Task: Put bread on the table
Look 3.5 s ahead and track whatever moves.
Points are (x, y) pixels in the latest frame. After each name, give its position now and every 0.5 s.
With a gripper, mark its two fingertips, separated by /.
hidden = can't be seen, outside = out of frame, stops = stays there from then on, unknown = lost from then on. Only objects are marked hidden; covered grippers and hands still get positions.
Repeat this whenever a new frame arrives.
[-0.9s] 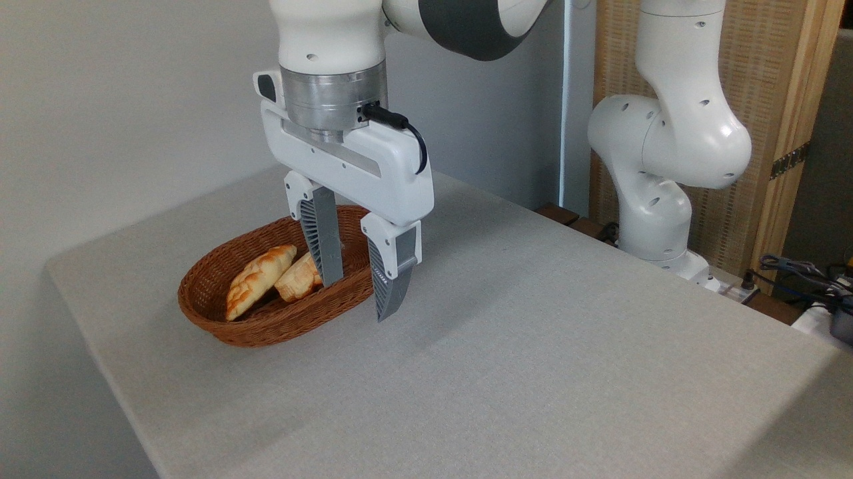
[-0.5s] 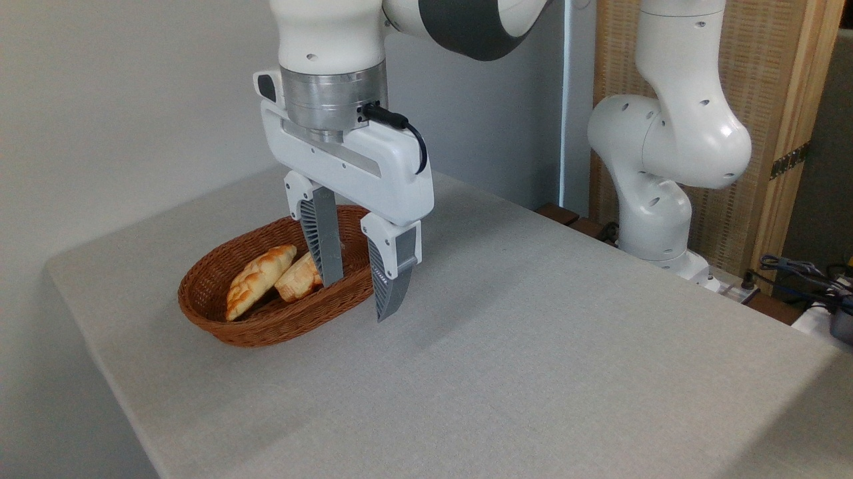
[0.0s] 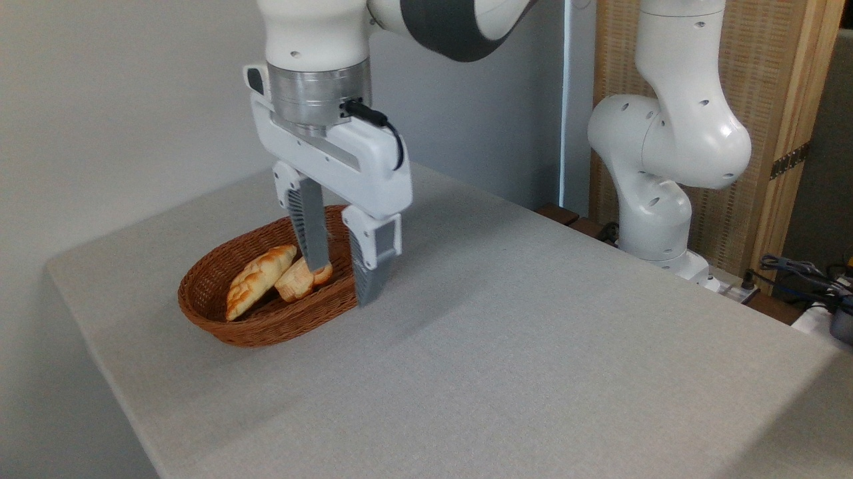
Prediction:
small golden bread roll: (303, 275) (303, 275) (303, 275) (303, 275) (302, 275) (297, 272) (303, 261) (340, 316)
robot gripper: (315, 271)/(361, 306) (309, 268)/(345, 299) (304, 265)/(329, 292) (303, 266)/(322, 289) (307, 270)/(324, 290) (303, 266)/(314, 279) (305, 249)/(323, 264) (321, 266)/(352, 292)

